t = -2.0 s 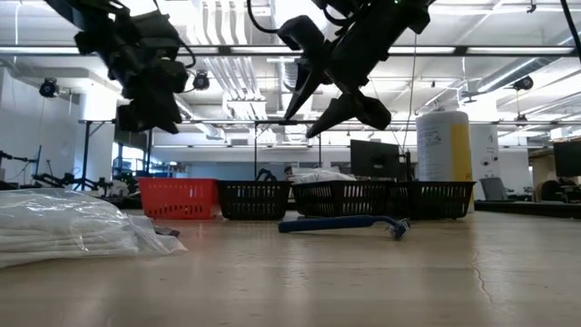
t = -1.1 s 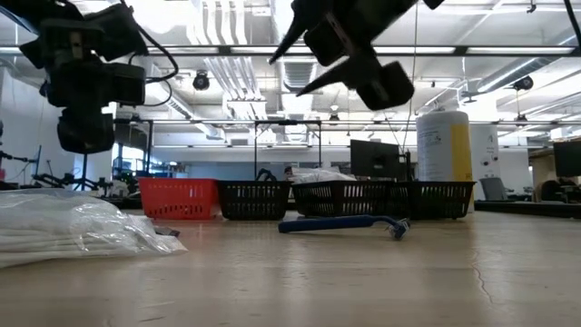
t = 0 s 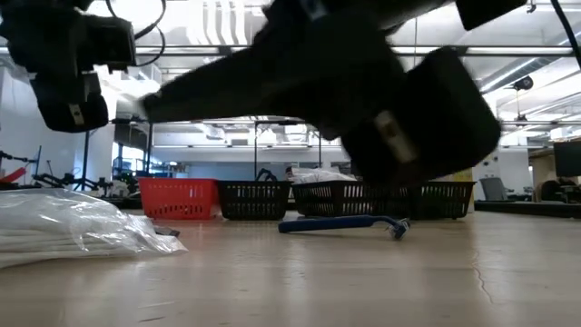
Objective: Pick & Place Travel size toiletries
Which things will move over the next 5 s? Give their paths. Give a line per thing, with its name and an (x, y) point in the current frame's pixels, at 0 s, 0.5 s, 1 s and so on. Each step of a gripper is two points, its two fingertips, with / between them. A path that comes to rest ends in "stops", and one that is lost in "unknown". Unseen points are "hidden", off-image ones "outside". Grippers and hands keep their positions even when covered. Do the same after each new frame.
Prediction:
clear bag of cotton swabs: (64, 227) (64, 227) (64, 227) (63, 228) (62, 226) (62, 226) (64, 226) (65, 225) (68, 220) (79, 203) (160, 165)
robot's left gripper: (79, 97)/(72, 75) (57, 111)/(49, 88) (39, 180)/(25, 163) (31, 191)/(14, 171) (29, 200)/(10, 180) (22, 222)/(1, 204) (34, 218)/(14, 200) (48, 216)/(30, 199) (62, 213)/(47, 196) (76, 166)/(61, 144) (113, 83)/(104, 59)
robot's right gripper: outside/(139, 113) (32, 58)/(141, 196) (41, 121)/(128, 235) (68, 189)/(131, 268) (86, 174)/(141, 243) (46, 116)/(115, 193) (106, 180)/(154, 223) (108, 199)/(139, 226) (122, 210)/(125, 212) (122, 198)/(125, 200) (205, 140)/(208, 142)

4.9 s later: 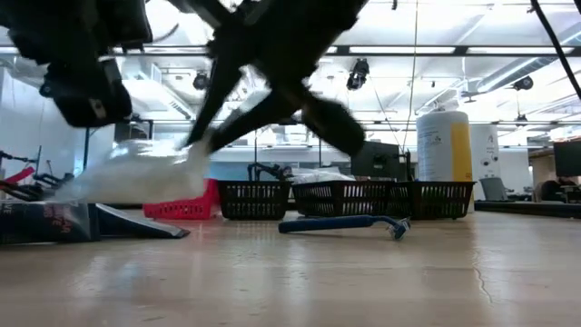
clear bag of cotton swabs: (138, 174) (246, 130) (326, 146) (340, 163) (344, 172) (341, 177) stops
robot's left gripper: (106, 92)/(96, 68) (123, 38)/(115, 15) (134, 22)/(128, 0) (154, 61)/(153, 47) (174, 71)/(177, 60) (174, 72)/(177, 61) (174, 72)/(177, 61) (170, 79)/(173, 68) (163, 89)/(166, 80) (155, 100)/(157, 92) (155, 101)/(157, 93)
robot's right gripper: (188, 151)/(191, 153) (262, 110)/(264, 112) (328, 129)/(329, 129) (344, 144)/(345, 144) (337, 175)/(338, 175) (342, 184)/(348, 183) (356, 166)/(365, 164) (375, 156)/(380, 166) (362, 155)/(359, 171) (353, 183)/(360, 193) (353, 235)/(358, 231)

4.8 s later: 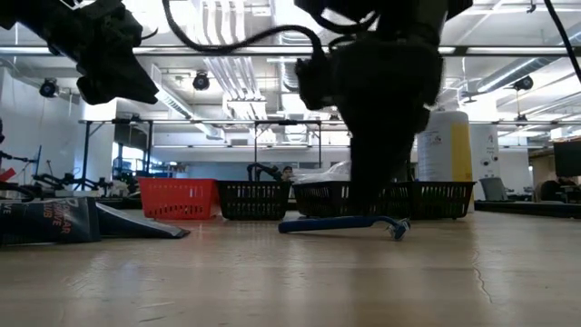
blue razor: (345, 224) (345, 224) (346, 224) (342, 221) (335, 216) (289, 161) (252, 124) (248, 123) (249, 124) (249, 124) (253, 130)
robot's left gripper: (155, 100)/(157, 92) (155, 102)/(157, 94) (157, 102)/(159, 95) (164, 95)/(166, 88) (163, 95)/(165, 87) (161, 98)/(163, 90) (160, 102)/(162, 94) (176, 85)/(179, 78) (202, 94)/(201, 85) (209, 108)/(207, 98) (216, 117)/(214, 107)
robot's right gripper: (352, 209)/(358, 211) (352, 244)/(357, 238) (351, 240)/(356, 238) (348, 238)/(350, 238) (335, 234)/(336, 234) (303, 174)/(306, 175) (239, 124)/(242, 126) (239, 123)/(241, 126) (241, 125)/(244, 128) (241, 125)/(244, 128) (247, 131)/(249, 133)

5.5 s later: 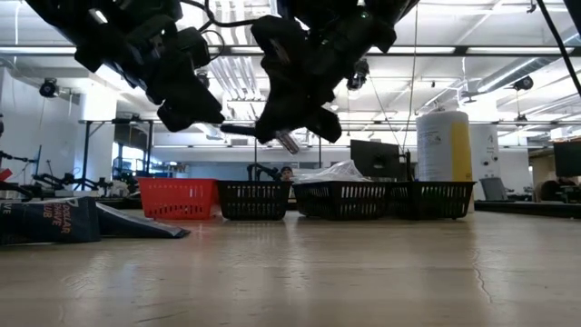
blue razor: (261, 135) (262, 134) (263, 134) (265, 134) (266, 135) (264, 145) (258, 160) (218, 155) (180, 152) (186, 178) (189, 205)
robot's left gripper: (222, 120)/(221, 111) (222, 119)/(219, 110) (219, 131)/(216, 121) (231, 140)/(228, 131) (241, 144)/(239, 136) (240, 141)/(240, 139) (238, 159)/(239, 157) (224, 118)/(225, 117) (157, 142)/(159, 141) (171, 170)/(175, 169) (173, 172)/(185, 168)
robot's right gripper: (255, 136)/(257, 139) (262, 140)/(264, 142) (262, 139)/(264, 141) (265, 140)/(266, 142) (265, 140)/(266, 142) (265, 139)/(266, 142) (277, 128)/(283, 142) (309, 110)/(320, 119) (323, 130)/(340, 135) (323, 136)/(340, 141) (324, 137)/(341, 142)

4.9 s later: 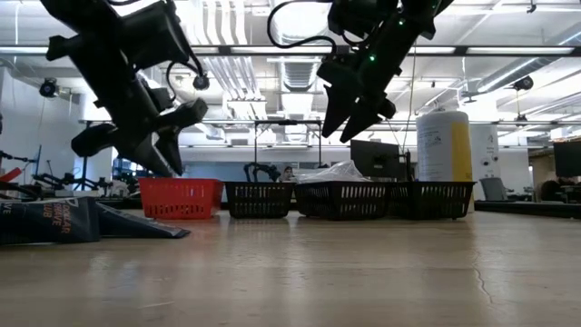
robot's left gripper: (171, 176)/(181, 173) (176, 156)/(184, 151) (122, 154)/(122, 140) (82, 135)/(77, 115) (66, 132)/(59, 110) (13, 136)/(2, 110) outside (12, 137)/outside outside (22, 138)/outside (12, 183)/outside
robot's right gripper: (324, 137)/(341, 142) (327, 141)/(342, 151) (315, 137)/(342, 158) (307, 111)/(348, 145) (317, 93)/(367, 133) (335, 137)/(370, 161) (369, 164)/(389, 172) (371, 170)/(391, 176) (378, 181)/(398, 187) (376, 181)/(394, 185) (376, 182)/(393, 186)

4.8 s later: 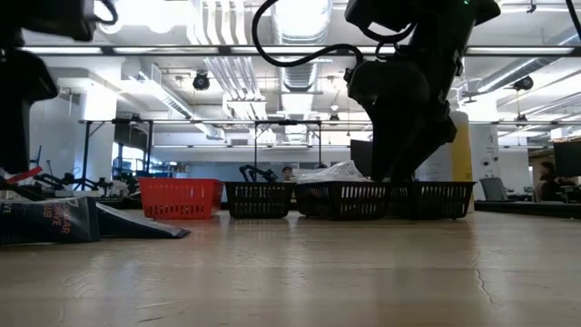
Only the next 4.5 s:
navy Dollar Shave Club tube: (44, 222) (44, 222) (41, 220) (48, 191) (113, 98) (172, 108) (231, 118) (251, 148) (258, 180) (259, 196)
robot's left gripper: (15, 168)/outside (7, 209)/outside outside outside (126, 107)/(125, 101) (190, 100)/(194, 94) (241, 118)/(246, 113) (258, 162)/(263, 158) (254, 174)/(263, 167) (254, 170)/(263, 162)
robot's right gripper: (376, 181)/(393, 185) (377, 183)/(393, 186) (375, 182)/(394, 186) (331, 144)/(352, 166) (271, 66)/(291, 108) (257, 27)/(281, 81) outside/(345, 39) (343, 9)/(364, 45) (352, 2)/(374, 44) outside

